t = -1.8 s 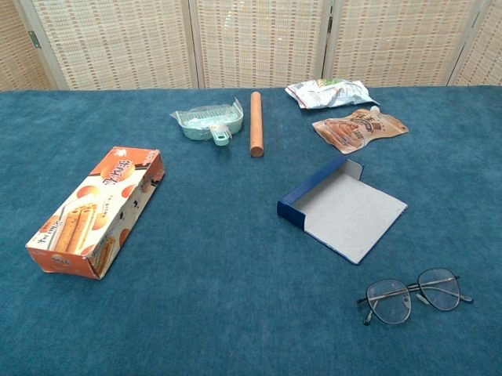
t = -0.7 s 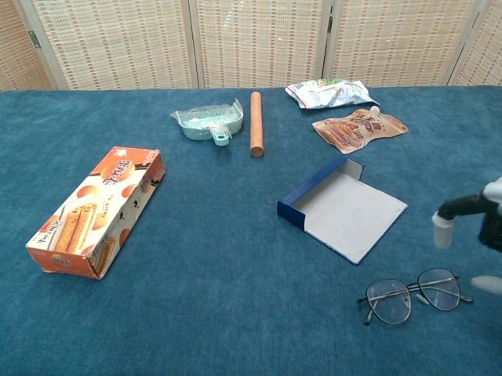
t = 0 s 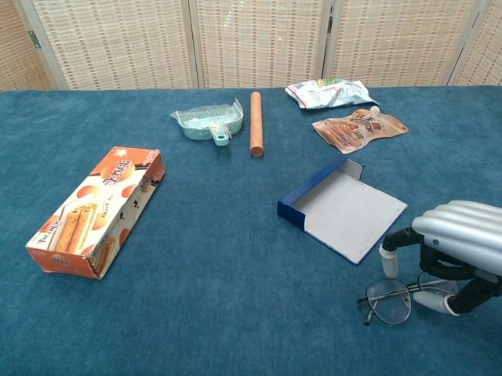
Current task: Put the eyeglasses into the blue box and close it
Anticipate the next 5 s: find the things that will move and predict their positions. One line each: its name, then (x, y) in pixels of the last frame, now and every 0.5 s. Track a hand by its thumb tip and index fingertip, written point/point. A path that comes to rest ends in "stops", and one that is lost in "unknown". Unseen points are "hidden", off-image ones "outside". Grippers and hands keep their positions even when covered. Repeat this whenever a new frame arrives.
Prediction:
black wire-frame eyeglasses: (414, 296) (415, 300) (411, 263) (387, 215) (354, 199) (341, 198) (334, 195) (322, 193) (314, 193) stops
right robot hand: (416, 296)/(391, 276) (412, 293)/(401, 284) (410, 255)/(405, 250) (388, 208)/(384, 204) (359, 192)/(333, 159) (365, 201)/(317, 138) (364, 203)/(315, 134) (347, 193)/(302, 126) (358, 197)/(324, 146) (395, 211)/(372, 183) (394, 217)/(372, 189)

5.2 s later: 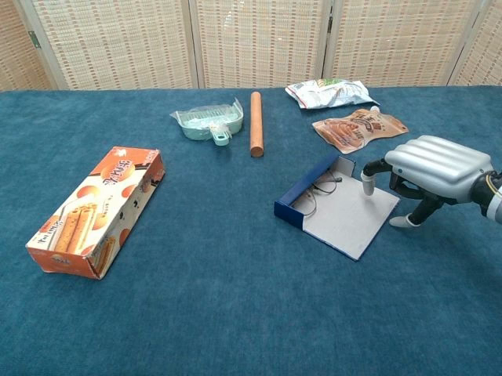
black wire-frame eyeglasses: (314, 193) (311, 192) (300, 188) (294, 186) (303, 189) (340, 205) hidden hidden hidden hidden hidden
blue glasses box: (336, 205) (333, 204) (320, 196) (306, 190) (310, 192) (347, 206) (351, 211) (352, 211) (355, 211) (355, 211) (359, 216)
right robot hand: (391, 222)/(369, 193) (385, 222)/(359, 195) (372, 206)/(352, 188) (350, 193)/(334, 180) (347, 194)/(342, 189) (386, 202)/(380, 197) (366, 193)/(360, 186) (354, 186)/(330, 162) (369, 195)/(315, 143) (387, 224)/(328, 171) (382, 233)/(335, 196)

